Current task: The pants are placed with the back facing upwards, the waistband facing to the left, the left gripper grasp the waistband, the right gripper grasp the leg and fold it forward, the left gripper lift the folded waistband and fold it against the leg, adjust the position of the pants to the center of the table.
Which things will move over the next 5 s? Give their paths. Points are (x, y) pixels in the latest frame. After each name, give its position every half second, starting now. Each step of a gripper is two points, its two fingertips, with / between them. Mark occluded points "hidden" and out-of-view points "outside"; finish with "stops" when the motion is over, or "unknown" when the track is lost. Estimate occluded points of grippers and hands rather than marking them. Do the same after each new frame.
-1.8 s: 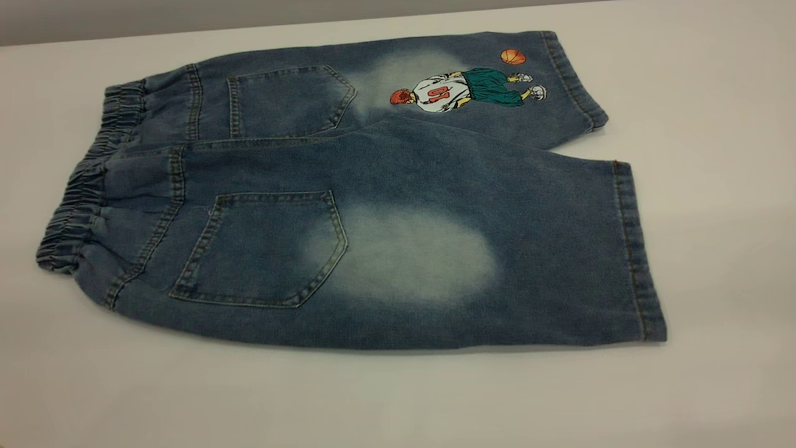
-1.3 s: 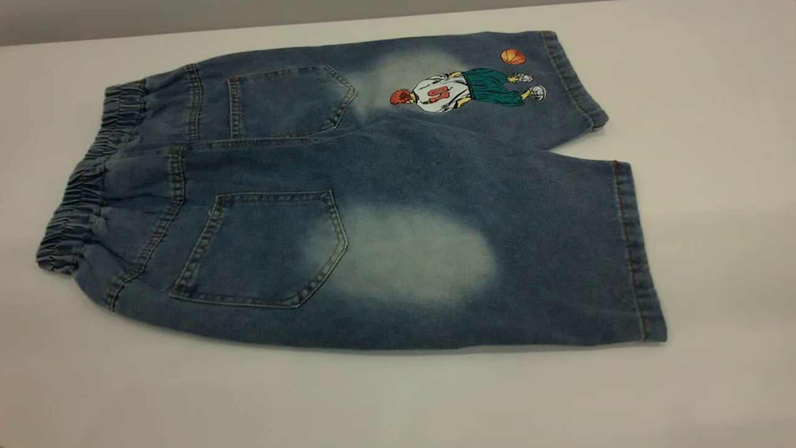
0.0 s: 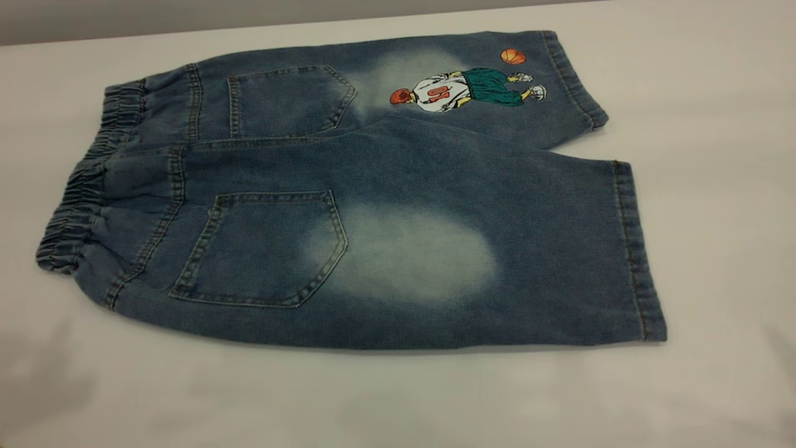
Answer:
blue denim pants: (354, 197) (354, 197) (354, 197) (355, 197) (356, 197) (353, 197) (349, 197) (348, 197) (346, 206) (344, 216) (342, 226)
robot's left gripper: outside outside (16, 222)/(70, 205) (51, 254)/(101, 237) (82, 264)/(111, 254) (82, 209)/(94, 204) (72, 179)/(84, 175) (72, 178)/(84, 174) (72, 178)/(84, 174) (71, 183)/(83, 179) (63, 216)/(75, 213)
robot's right gripper: outside outside outside outside (792, 96)/outside (695, 243)/(745, 271) (609, 298)/(646, 330) (602, 359)/(638, 387) (589, 292)/(620, 313) (611, 312)/(612, 313) (619, 353)/(620, 354)

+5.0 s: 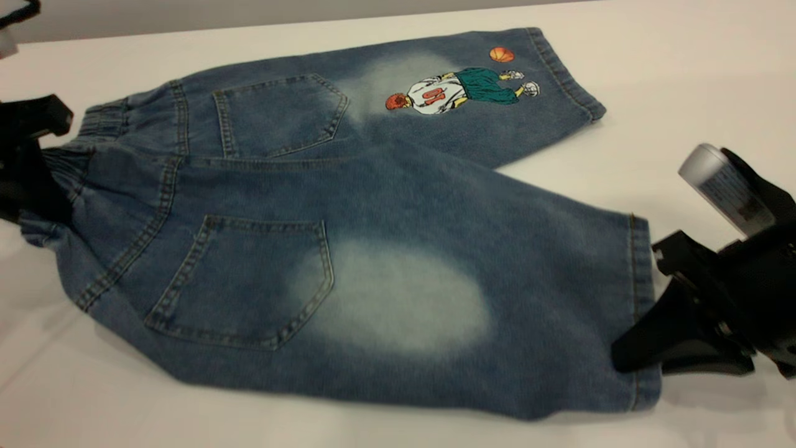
blue denim pants: (342, 227) (338, 247) (336, 259) (336, 259) (336, 259) (335, 259) (333, 260) (330, 260) (326, 250) (310, 208) (294, 166)
robot's left gripper: (61, 221)/(74, 217) (24, 284)/(39, 278) (17, 221)/(31, 215) (17, 217)/(31, 211) (17, 218)/(31, 212) (17, 218)/(31, 212) (17, 217)/(31, 212) (17, 219)/(31, 213) (17, 219)/(31, 213) (55, 189)/(68, 181) (102, 103)/(110, 90)
robot's right gripper: (621, 360)/(622, 361) (634, 318)/(635, 318) (662, 219)/(663, 220) (657, 303)/(695, 310) (627, 393)/(678, 374) (636, 411)/(686, 390) (584, 412)/(631, 392) (607, 428)/(611, 426) (572, 358)/(573, 357) (546, 274)/(547, 274) (527, 86)/(528, 87)

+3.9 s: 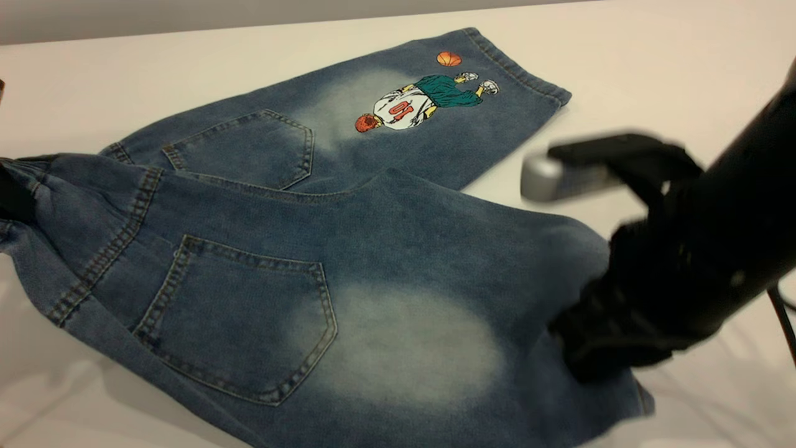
blue denim pants: (328, 256) (312, 215) (296, 173) (272, 127) (264, 99) (245, 86) (244, 107) (256, 132) (252, 131) (254, 154) (254, 154)
robot's left gripper: (17, 219)/(31, 213) (46, 199)/(59, 191) (96, 119)/(106, 106) (84, 33)/(87, 17) (34, 53)/(36, 37) outside outside (4, 185)/(6, 171) (2, 185)/(8, 171) outside outside
robot's right gripper: (578, 369)/(579, 369) (549, 302)/(550, 302) (534, 109)/(536, 110) (471, 39)/(472, 40) (474, 1)/(475, 1) (465, 13)/(466, 13) (463, 12)/(464, 12) (472, 19)/(473, 19) outside outside/(468, 1) outside/(463, 21)

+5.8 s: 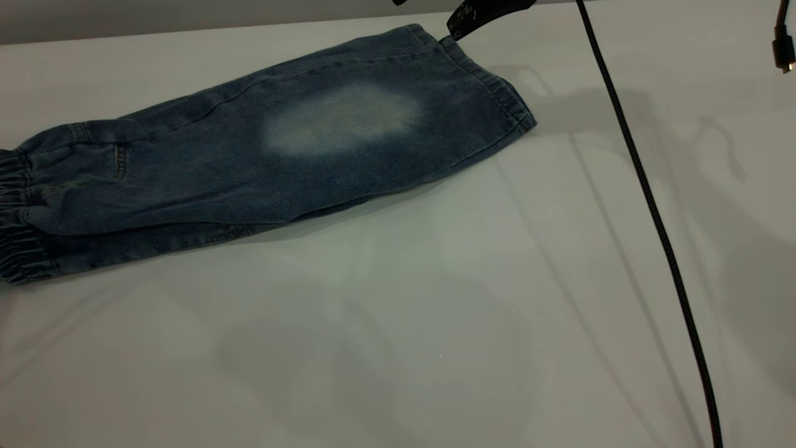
robot's right gripper: outside/(446, 24) (389, 11)/(431, 36) (382, 16)/(425, 43) stops

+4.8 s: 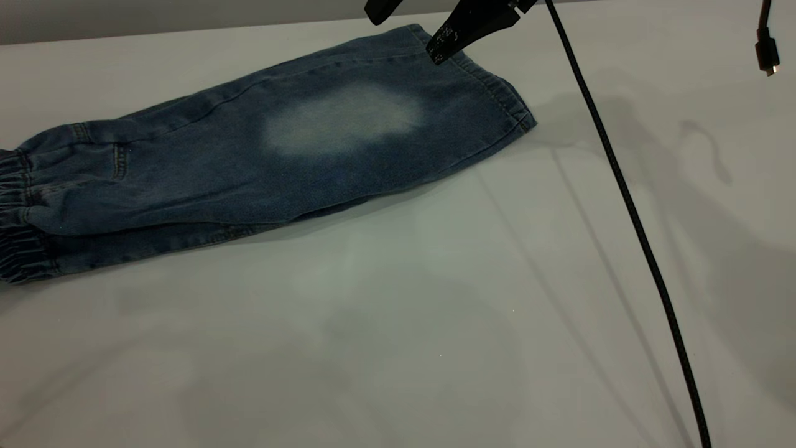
blue denim pants: (254, 154) (254, 154) (254, 154) (254, 154) (255, 154) (275, 146) (283, 140) (263, 125) (246, 112) (241, 113) (237, 114)
robot's left gripper: outside outside outside outside outside/(10, 213) (48, 250)/(68, 228) (47, 207)/(52, 201) outside outside outside outside
robot's right gripper: (383, 19)/(426, 47) (383, 18)/(426, 45) (383, 17)/(426, 44) (381, 15)/(423, 42) (381, 15)/(423, 42) (380, 14)/(423, 41) (298, 36)/(346, 51) (236, 91)/(288, 91) (176, 126)/(231, 125) (281, 90)/(326, 79) (301, 151)/(344, 141)

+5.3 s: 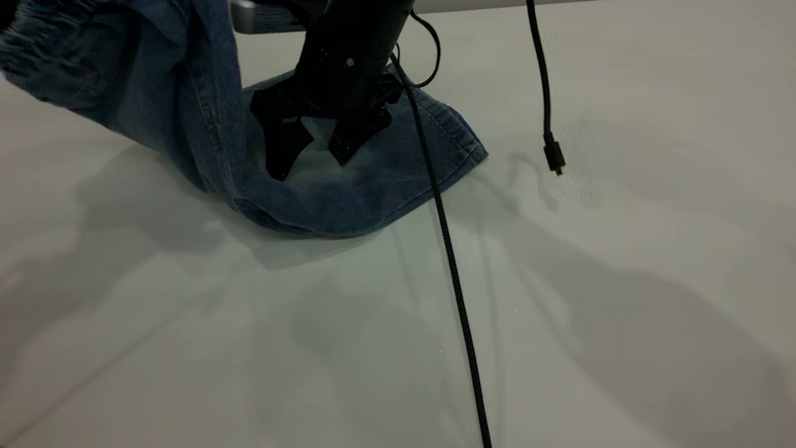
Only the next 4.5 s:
blue denim pants: (234, 115) (254, 121) (289, 124) (317, 131) (327, 133) stops
robot's left gripper: outside outside outside outside (365, 49)/(371, 47) outside outside outside outside outside
robot's right gripper: (283, 168)/(328, 156) (297, 25)/(340, 15) outside outside outside outside outside (459, 51)/(502, 39) (371, 146)/(414, 135) (284, 99)/(330, 96)

